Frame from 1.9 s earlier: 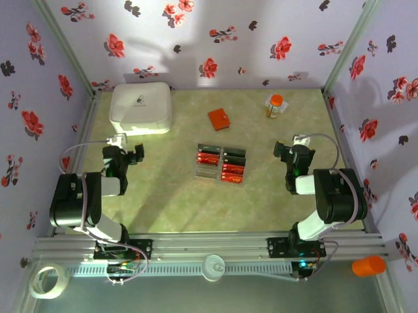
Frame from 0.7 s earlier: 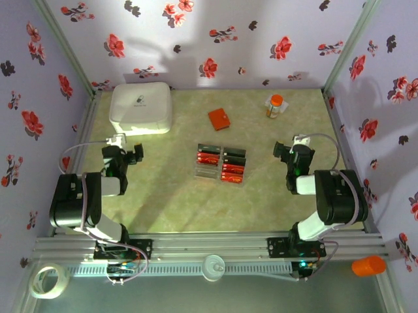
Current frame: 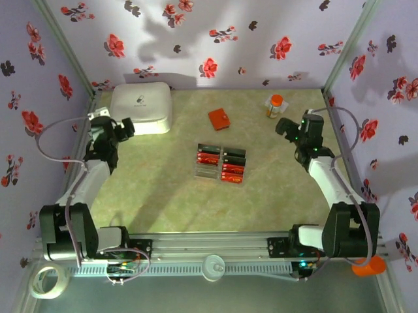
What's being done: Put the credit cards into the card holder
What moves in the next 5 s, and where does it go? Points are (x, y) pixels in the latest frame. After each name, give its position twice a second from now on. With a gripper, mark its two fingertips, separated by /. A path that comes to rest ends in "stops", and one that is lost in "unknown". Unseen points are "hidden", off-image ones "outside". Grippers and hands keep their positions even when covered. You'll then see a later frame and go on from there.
clear card rack with red and black cards: (221, 164) (221, 164) (221, 164) (227, 162) (252, 157) (268, 154) stops
robot's left gripper: (102, 129)/(125, 121) (112, 148)/(134, 138) (97, 141)/(117, 126) (97, 142)/(116, 127) (97, 142)/(116, 127) (100, 143)/(118, 127) (121, 144)/(141, 131) (132, 143)/(151, 131) (136, 143)/(155, 131) (139, 145)/(158, 133) (141, 146)/(160, 135)
robot's right gripper: (283, 123)/(304, 133) (201, 162)/(220, 158) (168, 182)/(184, 175) (172, 182)/(189, 175) (198, 176)/(214, 171) (216, 162)/(233, 158) (210, 113)/(226, 119) (219, 124)/(226, 130) stops

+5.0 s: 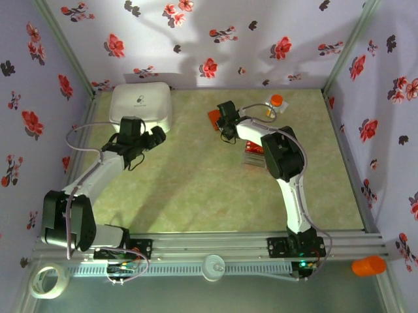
orange card holder wallet: (218, 119) (215, 117) (213, 123) (203, 129) (199, 127) (196, 126) (193, 126) (193, 125) (190, 129) (186, 136) (185, 139)
robot's left gripper: (141, 146)/(160, 135) (142, 146)/(161, 135) (145, 145)/(163, 133) (158, 141)/(170, 126) (176, 138)/(182, 122) (184, 136)/(185, 119) (186, 130)/(186, 118) (187, 124)/(186, 120) (185, 123)/(185, 121) (184, 126)/(185, 125) (186, 132)/(187, 131)
robot's right gripper: (221, 124)/(225, 129) (222, 124)/(222, 125) (219, 126)/(219, 127) (209, 128)/(209, 129) (206, 125)/(206, 125) (202, 124)/(203, 125) (199, 125)/(199, 126) (198, 126)/(198, 126) (202, 131)/(206, 137) (207, 133)/(220, 136) (190, 141)/(204, 140)

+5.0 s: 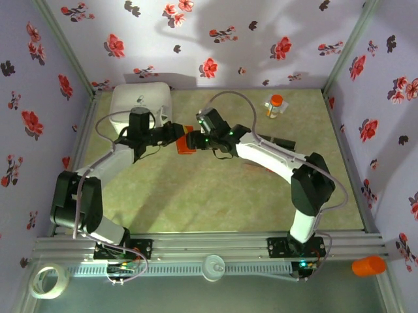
orange card holder wallet: (185, 140) (187, 137) (185, 132) (184, 129) (182, 126) (182, 121) (183, 117) (184, 115) (186, 113) (188, 110) (189, 110)
robot's left gripper: (186, 132)/(187, 131) (186, 130)/(187, 129) (183, 123)/(183, 122) (179, 120)/(179, 119) (180, 118)/(180, 117) (180, 114)/(180, 113) (181, 108)/(180, 107) (182, 108)/(182, 107) (183, 105)/(183, 104) (185, 103)/(185, 102) (186, 101)/(186, 100)
robot's right gripper: (191, 141)/(204, 139) (196, 137)/(205, 137) (225, 134)/(233, 135) (201, 120)/(214, 125) (189, 115)/(199, 121) (199, 124)/(204, 128) (200, 117)/(203, 122) (198, 109)/(205, 116) (199, 113)/(203, 117) (200, 110)/(202, 114) (198, 107)/(198, 111)

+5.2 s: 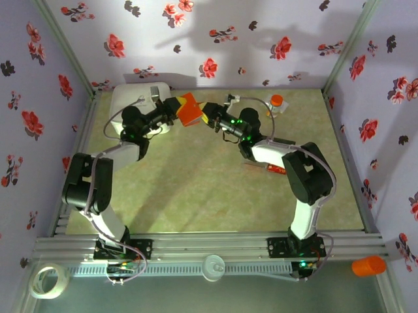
orange card holder wallet: (189, 110) (189, 110) (190, 116) (195, 133) (197, 137) (197, 142) (195, 148) (194, 158) (193, 166) (194, 170) (194, 171)
robot's left gripper: (187, 101)/(186, 100) (186, 101)/(186, 100) (181, 109)/(179, 96) (175, 115)/(184, 102) (179, 134)/(201, 132) (167, 142)/(191, 143) (161, 147)/(184, 148) (160, 156)/(183, 158) (162, 159)/(185, 161) stops
robot's right gripper: (198, 107)/(198, 110) (196, 106)/(196, 106) (198, 114)/(198, 115) (203, 129)/(203, 129) (202, 133)/(202, 133) (203, 135)/(203, 136) (204, 142)/(204, 142) (201, 154)/(201, 154) (202, 162)/(202, 162) (203, 166)/(204, 167) (206, 160)/(210, 165)

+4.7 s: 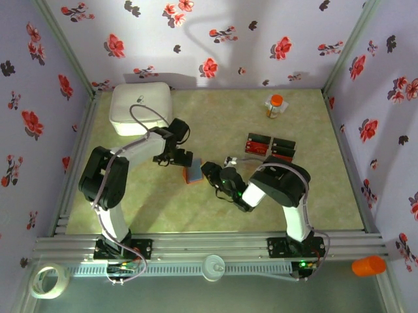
orange card holder wallet: (194, 170) (194, 171) (194, 171) (192, 171) (188, 173) stops
robot's left gripper: (164, 160)/(186, 163) (165, 158)/(186, 162) (164, 159)/(186, 163) (161, 157)/(183, 161) (152, 166)/(174, 170) (153, 165)/(175, 170) (160, 158)/(183, 159) (183, 155)/(201, 145) (183, 169)/(198, 157) (178, 172)/(195, 163) (177, 172)/(195, 165)
robot's right gripper: (203, 164)/(205, 168) (206, 159)/(211, 165) (195, 162)/(197, 163) (198, 168)/(198, 168) (199, 169)/(199, 169) (199, 169)/(200, 170) (200, 170)/(201, 170) (201, 170)/(201, 170) (201, 171)/(202, 171) (202, 171)/(202, 172) (207, 169)/(208, 169)

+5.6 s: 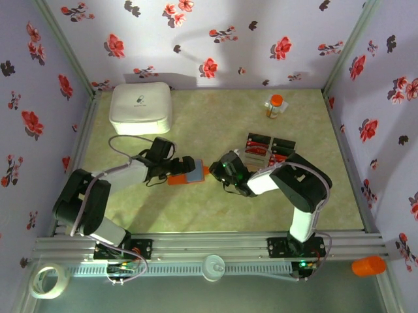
robot's left gripper: (173, 172)/(192, 166) (171, 171)/(191, 167) (170, 171)/(190, 167) (177, 159)/(196, 155) (180, 165)/(198, 160) (174, 175)/(193, 171) (173, 174)/(193, 171) (174, 174)/(193, 170) (172, 170)/(192, 168) (171, 173)/(191, 173) (171, 173)/(189, 173)
robot's right gripper: (212, 167)/(212, 168) (212, 172)/(212, 172) (204, 168)/(205, 168) (203, 168)/(203, 168) (207, 168)/(207, 168) (208, 169)/(208, 169) (200, 160)/(201, 160) (199, 166)/(200, 166) (200, 166)/(200, 166) (197, 165)/(198, 166) (194, 165)/(194, 165)

